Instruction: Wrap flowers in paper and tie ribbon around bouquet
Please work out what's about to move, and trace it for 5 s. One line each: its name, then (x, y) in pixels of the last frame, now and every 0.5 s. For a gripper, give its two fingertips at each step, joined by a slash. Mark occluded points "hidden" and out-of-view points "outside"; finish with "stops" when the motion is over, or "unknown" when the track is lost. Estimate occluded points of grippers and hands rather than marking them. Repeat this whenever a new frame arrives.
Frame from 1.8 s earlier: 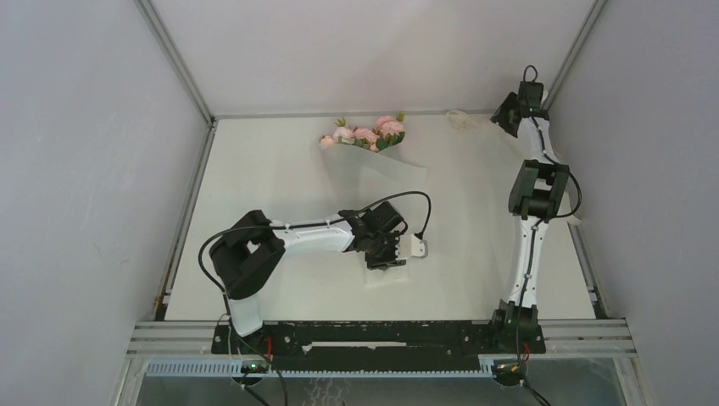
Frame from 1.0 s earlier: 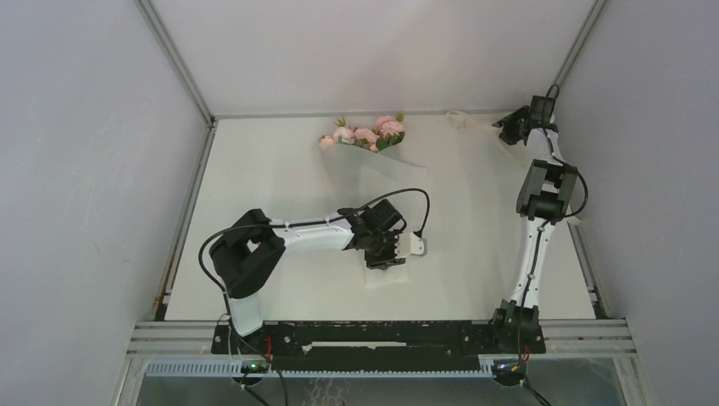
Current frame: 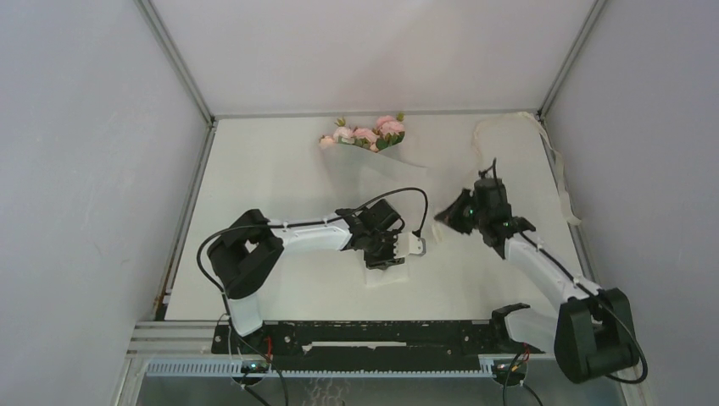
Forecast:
paper-wrapped pink flower bouquet: (373, 188) (373, 188) (373, 188) (373, 188) (373, 188) (378, 191) (381, 193) (384, 195) (389, 197) (385, 207) (376, 217)
cream ribbon: (519, 144) (506, 157) (502, 165) (501, 168) (501, 168) (501, 168) (501, 170) (490, 195) (468, 239) (433, 233) (415, 202)
robot's left gripper: (385, 259)/(385, 269) (385, 260)/(385, 269) (385, 260)/(385, 269) (385, 259)/(385, 269) (433, 244)/(431, 269) (463, 255)/(462, 278) (468, 261)/(468, 261) (400, 309)/(400, 309) (318, 310)/(318, 310) (293, 221)/(293, 221) (247, 134)/(247, 134)
robot's right gripper: (437, 216)/(437, 216) (432, 213)/(457, 224) (394, 200)/(414, 208) (385, 199)/(386, 199) (391, 199)/(391, 199) (405, 195)/(405, 195) (405, 198)/(405, 198) (407, 197)/(407, 197) (408, 194)/(408, 194) (401, 188)/(401, 188) (386, 219)/(386, 219)

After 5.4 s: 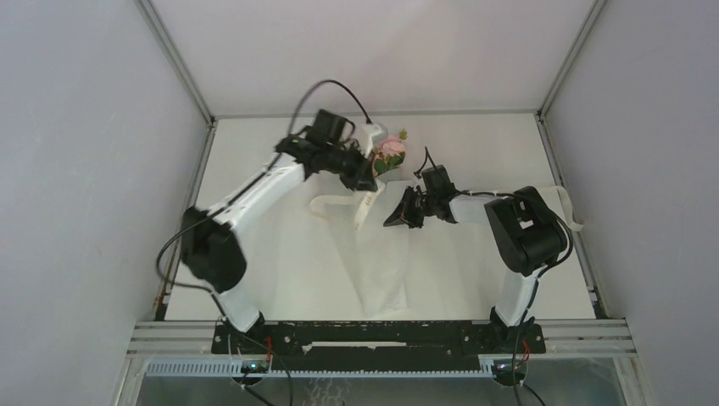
cream ribbon: (440, 202) (443, 203) (443, 203) (443, 203) (438, 205) (397, 210) (379, 220) stops
robot's left gripper: (376, 187)/(376, 187) (388, 227)/(388, 227) (390, 228)/(390, 228) (390, 228)/(390, 228) (390, 228)/(390, 228) (390, 228)/(390, 228) (385, 226)/(385, 226) (371, 223)/(371, 223) (341, 249)/(341, 249) (398, 216)/(398, 216) (383, 197)/(383, 197)
robot's right gripper: (385, 224)/(385, 224) (390, 222)/(401, 229) (514, 185)/(527, 200) (541, 176)/(554, 188) (543, 184)/(543, 184) (531, 142)/(531, 142) (394, 215)/(394, 215) (380, 221)/(380, 221) (367, 191)/(367, 191) (355, 196)/(356, 196) (358, 197)/(363, 198)

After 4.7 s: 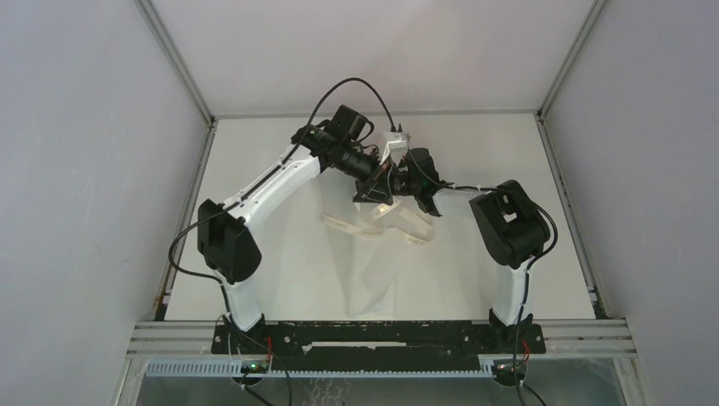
robot's left gripper: (393, 203)/(393, 203) (378, 194)/(378, 194) (372, 191)/(372, 191) (369, 196)/(369, 196) (368, 197)/(368, 197) (365, 197)/(369, 200) (350, 192)/(365, 200) (358, 201)/(358, 201) (338, 213)/(338, 213) (329, 201)/(335, 208) (351, 208)/(357, 226)
robot's right gripper: (355, 198)/(358, 198) (365, 193)/(371, 194) (386, 190)/(394, 191) (381, 195)/(390, 191) (377, 199)/(385, 197) (378, 194)/(378, 194) (386, 204)/(386, 204) (380, 203)/(380, 203) (384, 215)/(384, 215) (385, 220)/(385, 220) (387, 223)/(387, 223)

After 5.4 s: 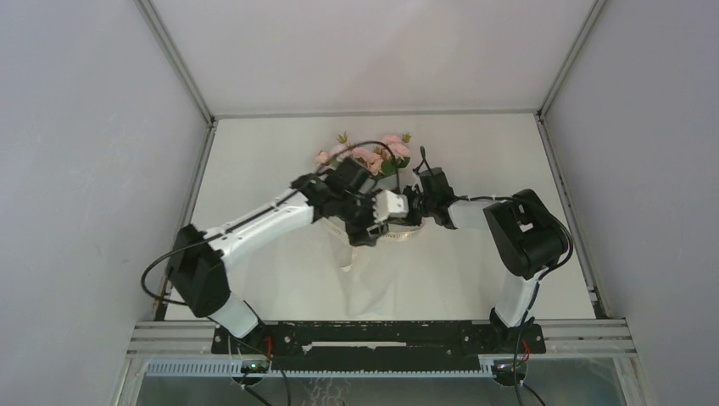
robot's left gripper: (372, 222)/(374, 243) (377, 225)/(378, 243) (371, 242)/(371, 242) (380, 232)/(380, 232) (382, 219)/(382, 219) (384, 216)/(384, 216) (386, 215)/(386, 215) (385, 215)/(385, 215) (373, 211)/(380, 220) (329, 224)/(337, 232) (334, 243)/(334, 243)
robot's right gripper: (385, 219)/(385, 219) (387, 224)/(387, 224) (388, 228)/(388, 228) (387, 239)/(387, 239) (395, 239)/(398, 240) (415, 217)/(419, 218) (388, 227)/(397, 228) (387, 221)/(392, 222) (397, 230)/(397, 230) (398, 240)/(398, 240) (400, 241)/(400, 241)

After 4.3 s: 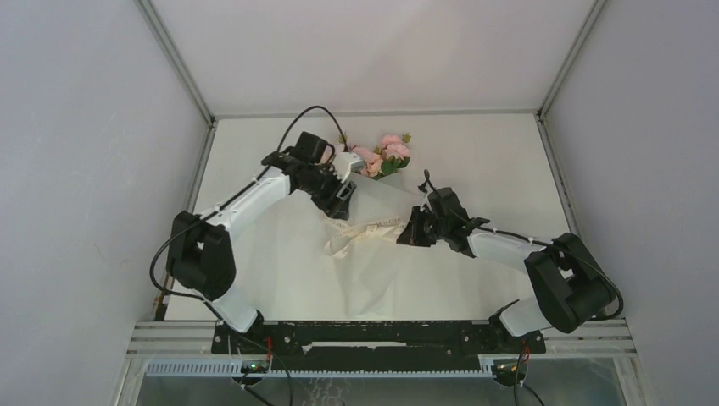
cream ribbon: (363, 232) (364, 231) (360, 229) (351, 222) (344, 217) (348, 219) (347, 232) (344, 238) stops
robot's left gripper: (338, 207)/(349, 218) (331, 240)/(337, 245) (320, 207)/(320, 207) (281, 198)/(281, 198) (257, 206)/(257, 206) (238, 217)/(238, 217) (307, 201)/(317, 219) (367, 198)/(370, 215) (367, 198)/(367, 198) (367, 193)/(367, 193) (365, 189)/(365, 189)
robot's right gripper: (398, 241)/(398, 241) (400, 243)/(400, 243) (404, 238)/(404, 238) (420, 239)/(420, 239) (436, 227)/(436, 227) (459, 221)/(459, 221) (381, 202)/(381, 202) (359, 196)/(359, 196) (374, 200)/(383, 192) (355, 205)/(365, 196) (351, 200)/(351, 200)

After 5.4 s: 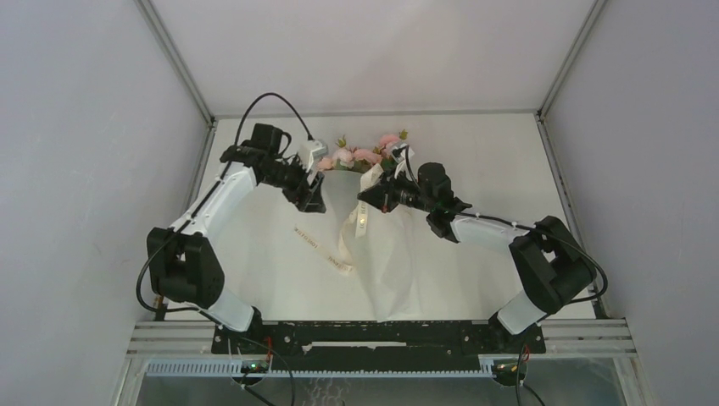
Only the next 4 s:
cream ribbon: (349, 231) (352, 229) (355, 228) (354, 225) (354, 224) (357, 235) (350, 236) (360, 219) (359, 217)
robot's left gripper: (315, 196)/(326, 211) (346, 247)/(345, 272) (344, 266)/(344, 266) (309, 242)/(309, 242) (256, 240)/(256, 240) (204, 247)/(204, 247) (194, 245)/(194, 245) (301, 200)/(301, 203) (330, 201)/(338, 224)
robot's right gripper: (358, 196)/(358, 196) (363, 197)/(363, 197) (367, 196)/(367, 196) (386, 191)/(386, 191) (418, 199)/(418, 199) (441, 229)/(441, 229) (442, 233)/(442, 233) (372, 184)/(372, 184) (358, 187)/(358, 187)

